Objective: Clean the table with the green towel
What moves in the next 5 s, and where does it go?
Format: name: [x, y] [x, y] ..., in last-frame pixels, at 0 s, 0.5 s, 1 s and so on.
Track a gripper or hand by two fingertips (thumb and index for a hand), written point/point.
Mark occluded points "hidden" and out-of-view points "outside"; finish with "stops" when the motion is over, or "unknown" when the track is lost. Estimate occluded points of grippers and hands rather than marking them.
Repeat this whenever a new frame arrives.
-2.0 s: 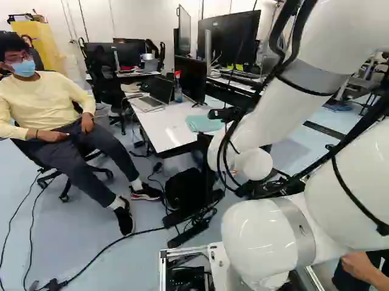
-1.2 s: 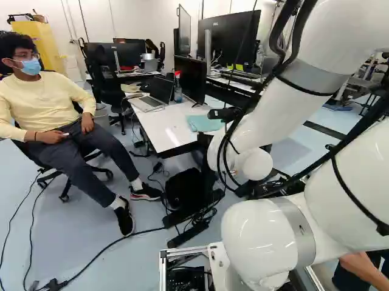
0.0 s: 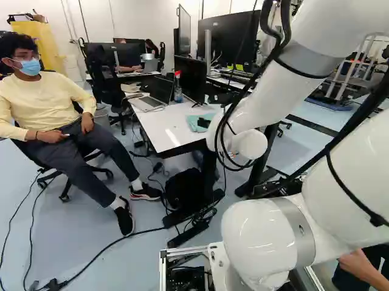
seated observer's right hand (as seen): [83, 130]/[86, 133] [83, 130]/[86, 133] [83, 130]/[86, 133] [82, 130]/[85, 133] [82, 130]/[85, 133] [80, 130]/[83, 134] [78, 131]/[81, 135] stops
robot's right gripper: [201, 119]/[227, 118] [203, 116]/[228, 116] [205, 113]/[230, 113] [206, 113]/[230, 114] [205, 116]/[228, 116] [204, 114]/[225, 114] [200, 113]/[221, 113] [197, 113]/[216, 113] [195, 114]/[214, 113] [195, 117]/[214, 117] [195, 120]/[215, 119]

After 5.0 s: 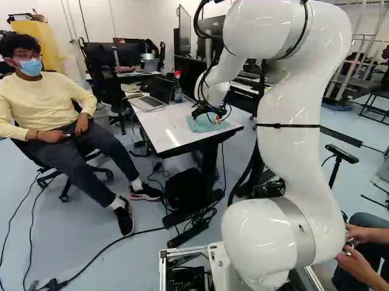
green towel: [207, 123] [207, 123] [207, 123] [206, 123] [206, 122] [205, 122] [205, 122] [205, 122] [205, 122] [205, 119] [204, 115]
robot's right gripper: [195, 120]/[215, 119] [195, 121]/[215, 120] [196, 121]/[214, 120] [198, 121]/[212, 121] [200, 121]/[210, 121] [202, 121]/[207, 121] [203, 120]/[206, 120] [203, 121]/[206, 120] [203, 119]/[206, 119] [203, 113]/[206, 113] [201, 108]/[204, 108]

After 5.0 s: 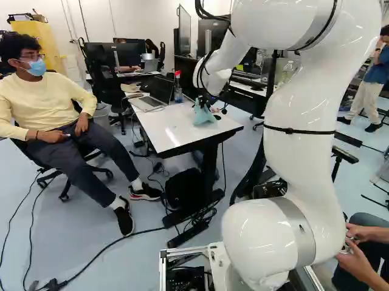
green towel: [204, 115] [201, 111] [198, 107] [196, 104] [193, 102] [192, 106] [193, 110] [189, 114] [185, 117] [182, 115] [177, 112]
robot's right gripper: [201, 108]/[204, 108] [198, 104]/[201, 104] [196, 101]/[200, 101] [193, 98]/[197, 97] [189, 95]/[193, 95] [189, 98]/[193, 97] [190, 102]/[194, 102] [185, 106]/[189, 106] [182, 110]/[186, 109] [179, 108]/[182, 108] [174, 105]/[178, 105]

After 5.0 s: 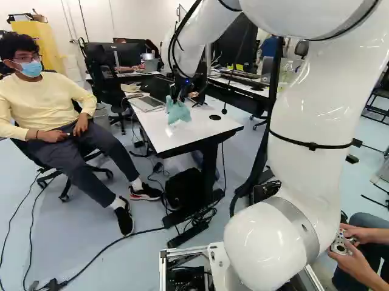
green towel: [177, 112] [173, 109] [172, 112] [171, 116] [171, 119] [170, 122] [170, 124] stops
seated observer's right hand (as seen): [74, 132]/[77, 136] [69, 127]/[69, 132] [71, 130]/[72, 135] stops
robot's right gripper: [174, 105]/[178, 105] [169, 102]/[173, 101] [168, 105]/[172, 105] [167, 109]/[171, 109] [167, 113]/[171, 112] [167, 115]/[170, 115] [166, 118]/[170, 118] [166, 119]/[170, 118] [167, 120]/[170, 120] [168, 123]/[171, 122] [168, 126]/[172, 125]

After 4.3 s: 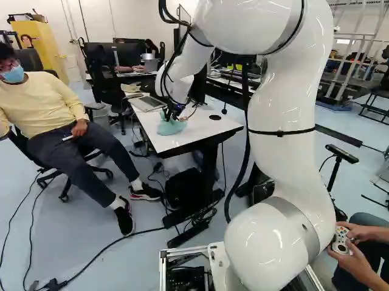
seated observer's left hand (as seen): outside outside outside [5, 80]/[8, 83] [5, 80]/[9, 83] [5, 80]/[9, 83] [5, 80]/[9, 83] [5, 80]/[9, 83] [5, 80]/[8, 82] [3, 79]/[5, 79] [1, 79]/[3, 76]
operator's right hand: [347, 235]/[336, 224] [347, 233]/[336, 224] [346, 232]/[335, 224] [346, 230]/[335, 224] stops

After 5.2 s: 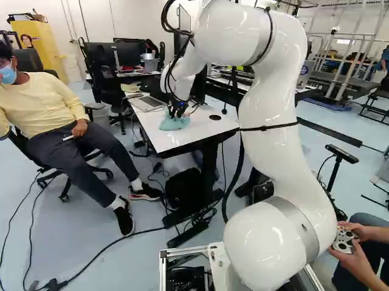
green towel: [174, 122] [173, 126] [172, 129] [172, 128] [172, 127] [171, 129] [172, 131] [175, 133] [176, 131] [177, 124] [176, 119]
seated observer's left hand (as seen): [1, 79]/[2, 75] [3, 80]/[5, 77] [5, 82]/[9, 79] [8, 83]/[13, 80] [11, 84]/[18, 81] [14, 88]/[23, 84] [21, 94]/[32, 91] [40, 115]/[47, 117] [49, 136]/[52, 141] stops
operator's left hand: [353, 241]/[329, 249] [351, 240]/[329, 247] [349, 240]/[329, 246] [351, 241]/[329, 246] [354, 241]/[329, 246] [353, 242]/[329, 250] [353, 242]/[329, 252] [349, 241]/[329, 252] [345, 241]/[328, 252] stops
robot's right gripper: [172, 120]/[176, 119] [174, 123]/[177, 123] [169, 126]/[173, 126] [169, 125]/[172, 124] [168, 121]/[172, 120] [168, 120]/[172, 119] [168, 123]/[173, 122] [173, 125]/[177, 124] [173, 124]/[177, 124] [174, 117]/[178, 116] [175, 112]/[179, 112]

